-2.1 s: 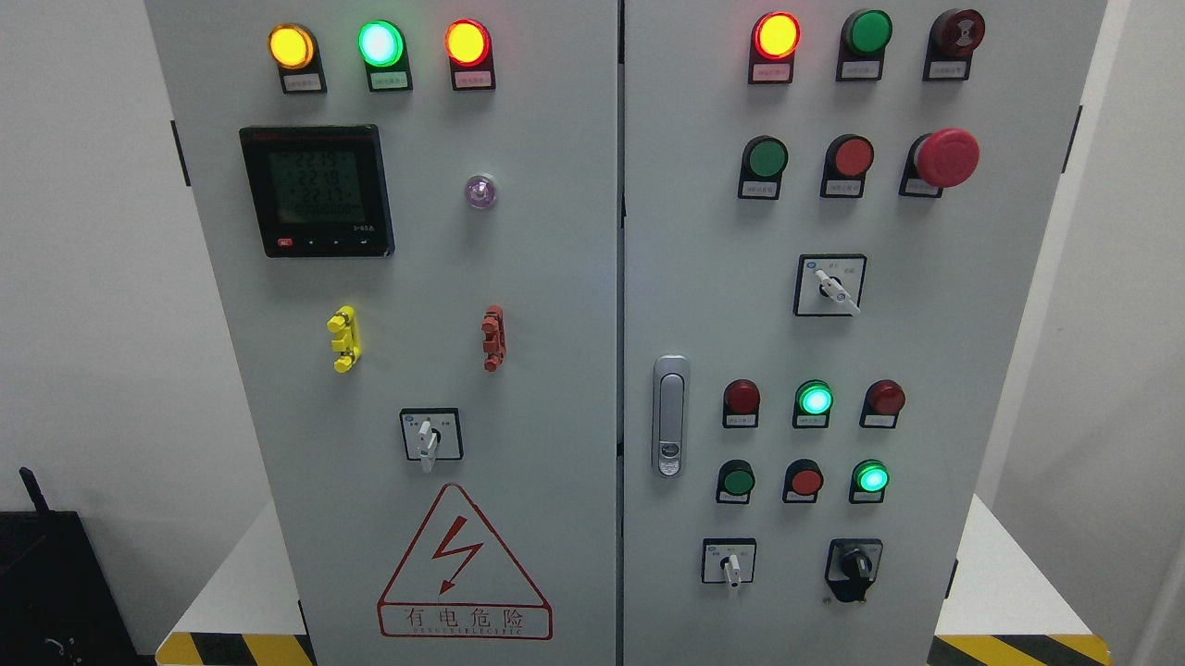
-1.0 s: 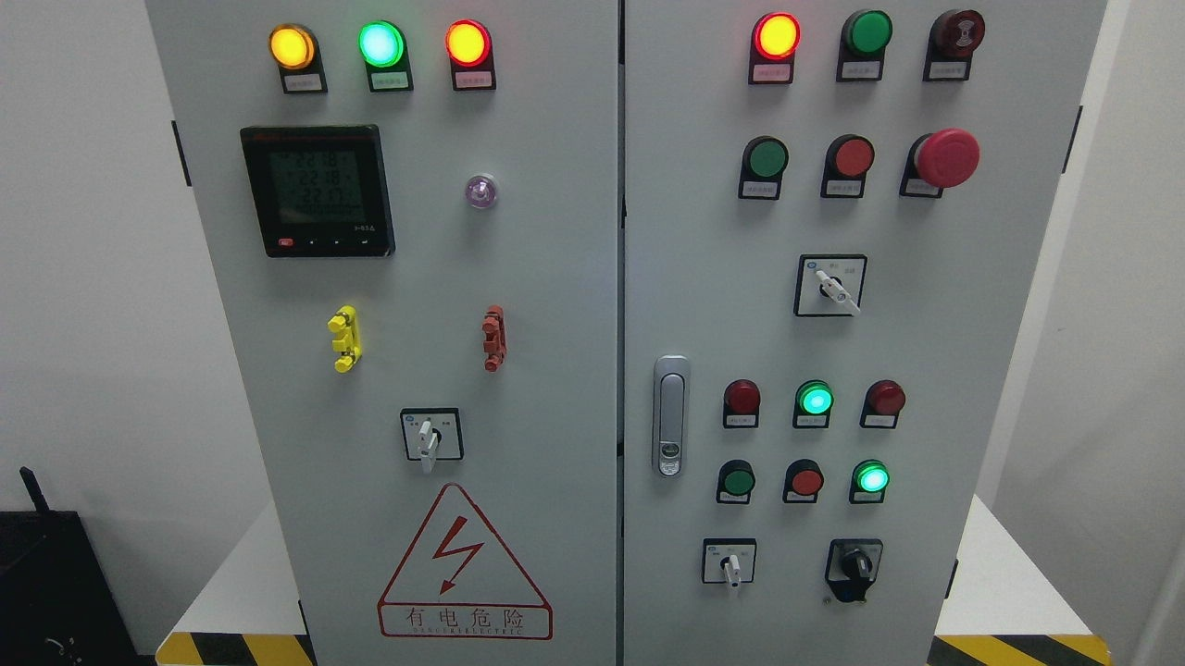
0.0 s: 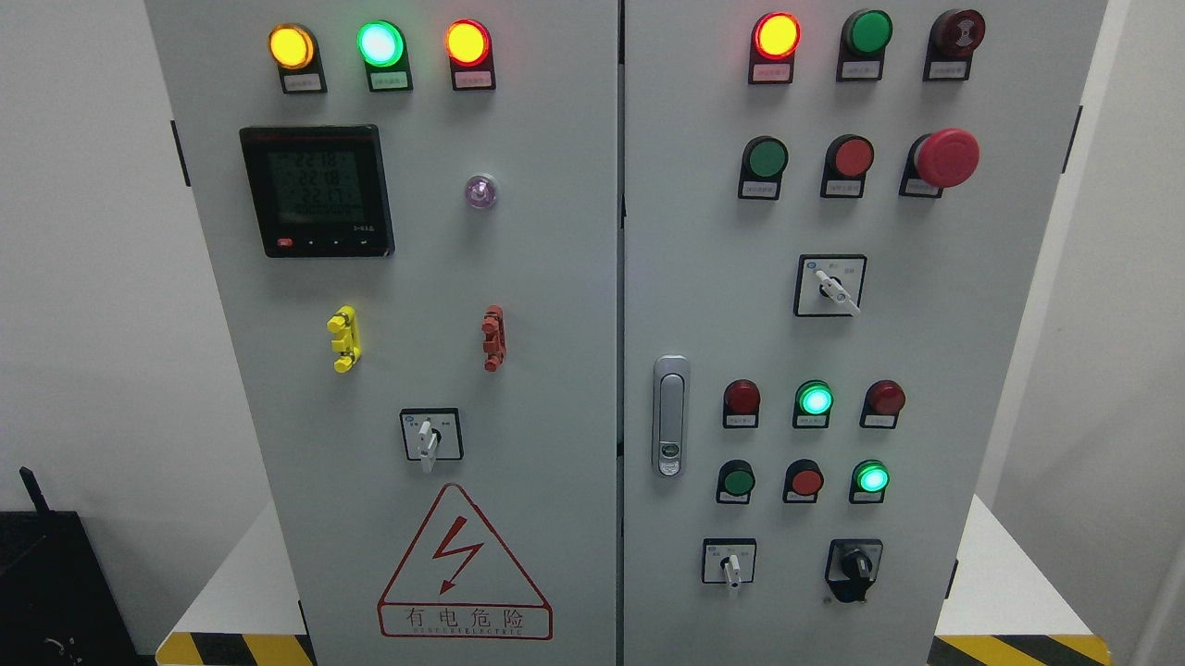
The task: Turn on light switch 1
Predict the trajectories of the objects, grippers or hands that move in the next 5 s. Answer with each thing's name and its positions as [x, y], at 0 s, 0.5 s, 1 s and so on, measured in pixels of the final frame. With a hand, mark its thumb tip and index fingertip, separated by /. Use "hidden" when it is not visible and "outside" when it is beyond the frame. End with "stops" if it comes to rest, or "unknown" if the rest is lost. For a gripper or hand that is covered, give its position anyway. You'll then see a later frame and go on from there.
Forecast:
grey robot hand: outside outside outside outside outside [401, 656]/[373, 648] [424, 607]/[394, 600] [442, 567]/[407, 563] [448, 525]/[415, 524] [449, 497]/[418, 498] [447, 480]/[416, 483]

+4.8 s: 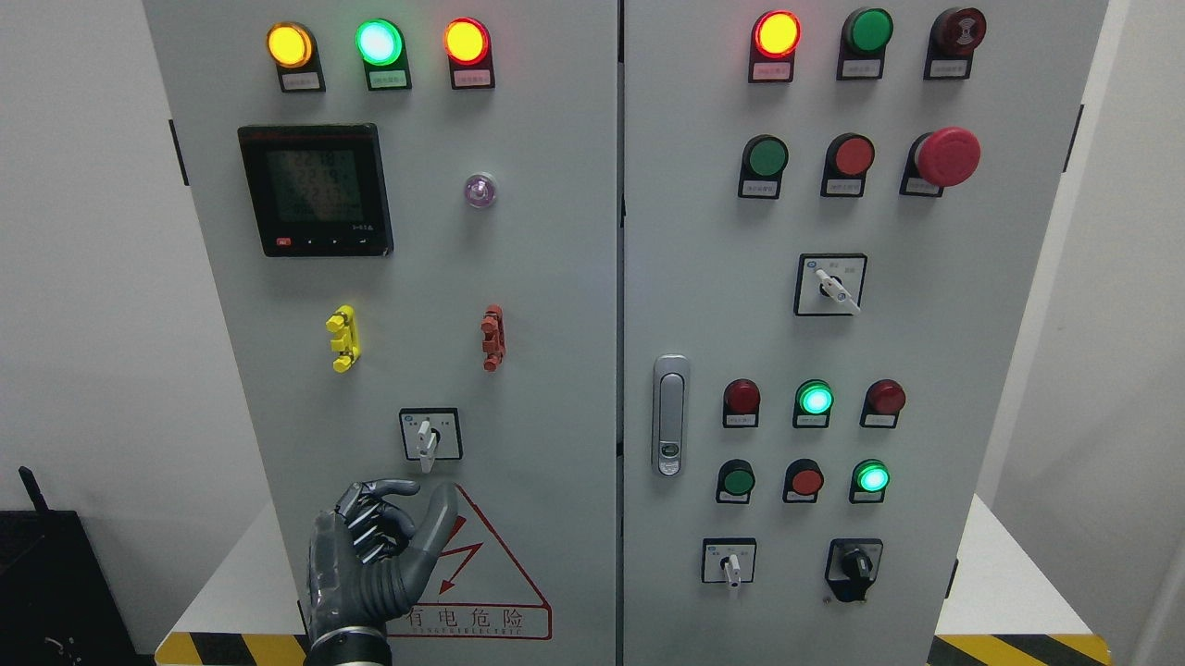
grey robot hand: [448, 485]/[417, 487] [446, 474]/[415, 476] [444, 462]/[413, 466] [448, 455]/[417, 461] [450, 450]/[418, 457] [450, 446]/[418, 455] [449, 444]/[418, 454] [447, 442]/[418, 453] stops

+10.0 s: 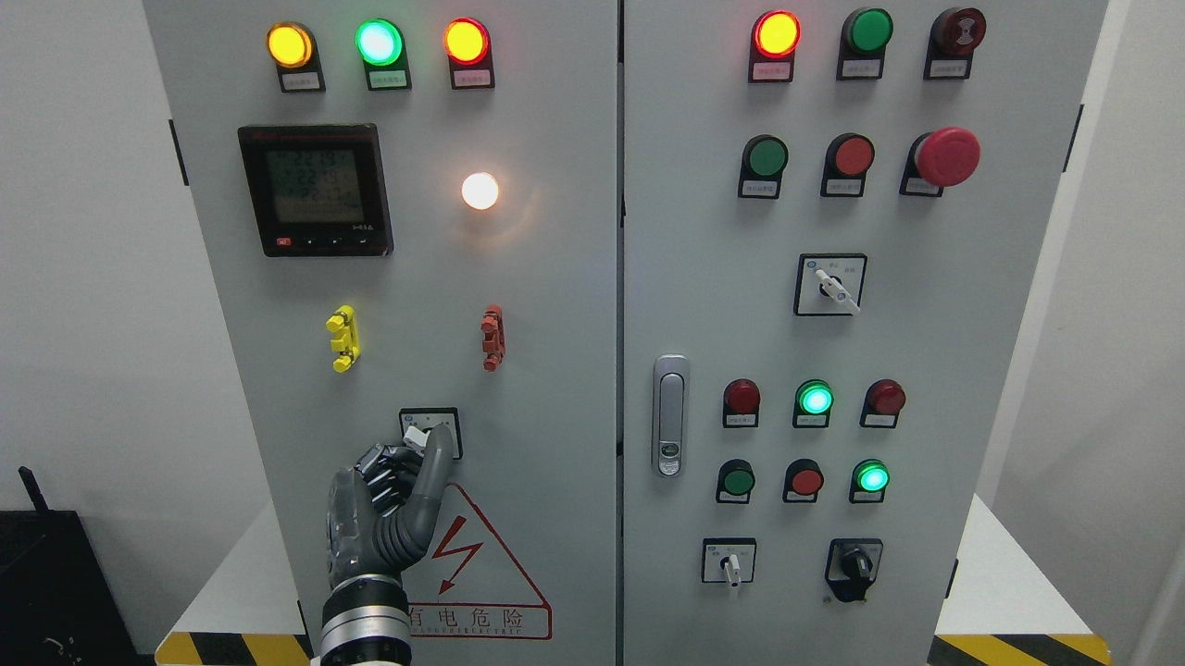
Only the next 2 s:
grey robot hand: [442, 426]/[418, 455] [439, 450]/[418, 479] [420, 566]/[402, 577] outside outside

